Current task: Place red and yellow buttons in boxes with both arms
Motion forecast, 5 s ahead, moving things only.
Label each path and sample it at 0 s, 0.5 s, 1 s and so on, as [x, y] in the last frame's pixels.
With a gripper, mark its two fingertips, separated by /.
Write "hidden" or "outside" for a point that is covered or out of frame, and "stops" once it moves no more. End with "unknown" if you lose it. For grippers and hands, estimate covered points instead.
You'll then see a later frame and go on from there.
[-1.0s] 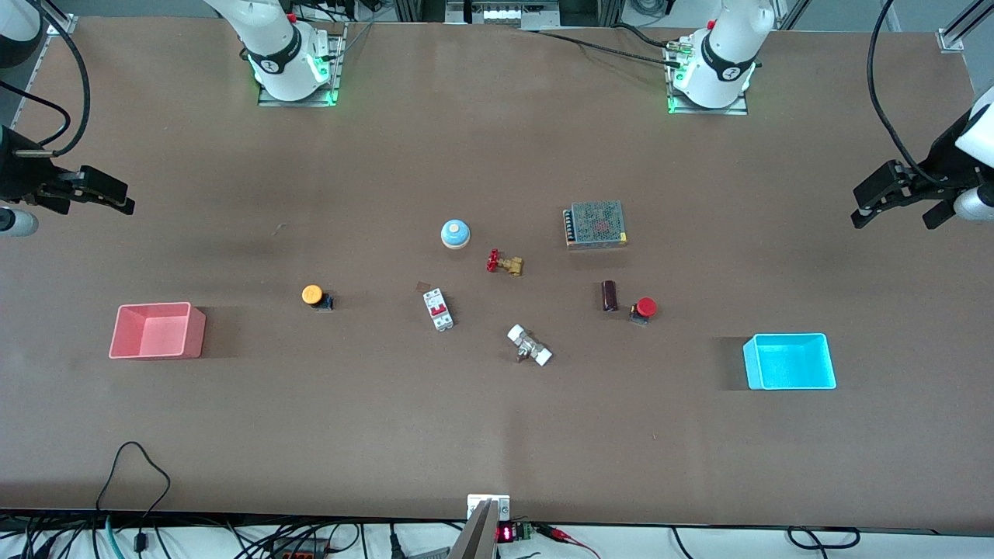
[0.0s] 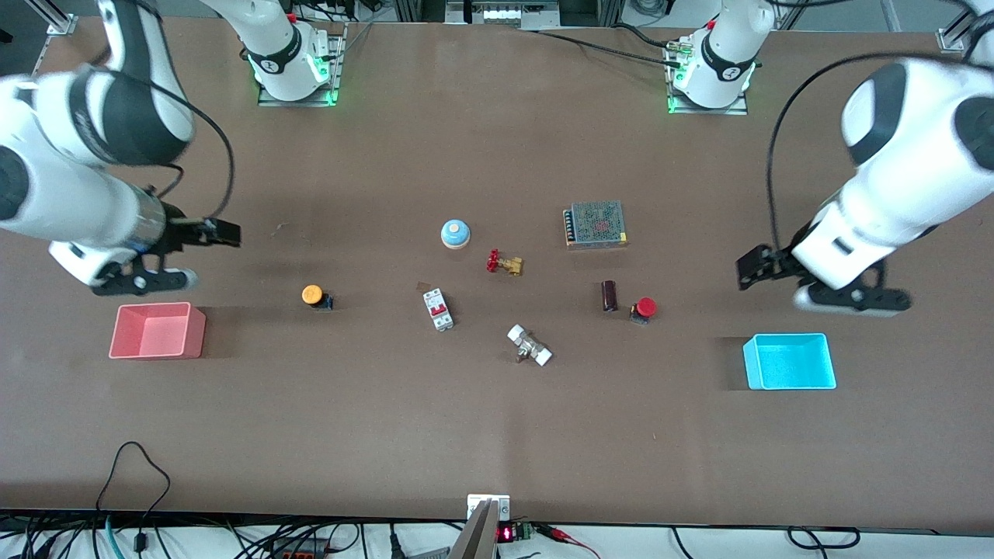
yellow push button: [317, 297] [317, 297] [317, 297] [317, 297] [317, 297] [317, 297] [296, 311] [238, 313] [177, 313] [153, 321] [157, 325]
red push button: [643, 311] [643, 311] [643, 311] hidden hidden hidden [686, 331] [726, 339] [770, 347] [783, 356] [785, 357]
robot's left gripper: [743, 284]/[798, 288] [667, 314]/[714, 317] [633, 322]/[676, 323] [625, 311]/[666, 311] [631, 310]/[658, 310] [637, 311]/[652, 310] [671, 328]/[688, 326] [752, 347]/[770, 346] [789, 347]/[806, 348] [776, 355]/[791, 356] [775, 359]/[807, 360]
robot's right gripper: [179, 244]/[231, 240] [254, 285]/[300, 283] [288, 291]/[330, 289] [292, 294]/[334, 292] [300, 296]/[332, 295] [305, 294]/[328, 293] [293, 306]/[311, 306] [174, 313]/[195, 313] [142, 305]/[162, 305] [146, 314]/[165, 313] [154, 317]/[173, 316]

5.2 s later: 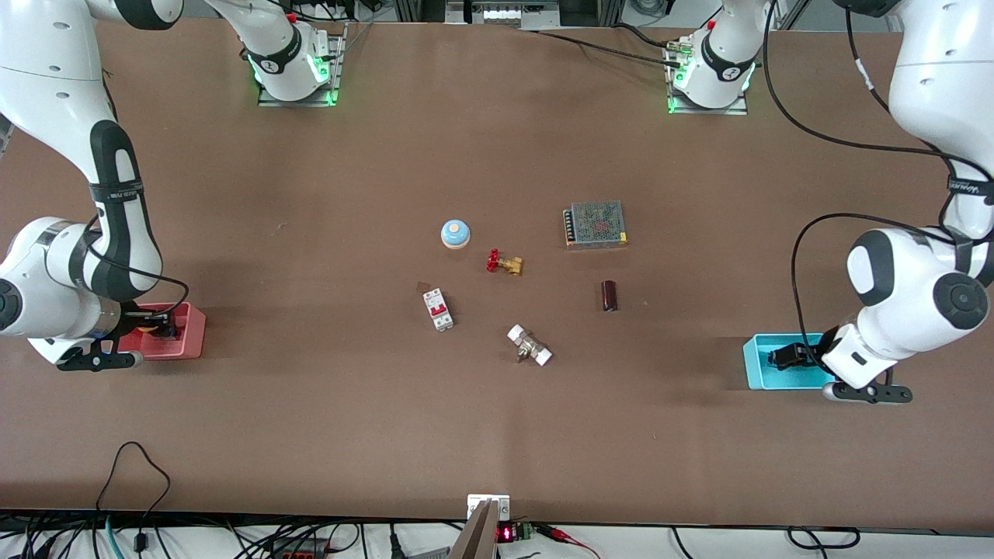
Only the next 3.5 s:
robot's left gripper: [781, 366]/[825, 369] [790, 348]/[844, 350] [800, 289]/[860, 291] [820, 234]/[884, 238] [858, 219]/[926, 226] stops
robot's right gripper: [151, 321]/[170, 321] [146, 324]/[174, 323] [99, 330]/[149, 327] [122, 281]/[176, 279] [75, 240]/[133, 239] [73, 239]/[132, 237] [54, 231]/[115, 230] [46, 214]/[109, 215]

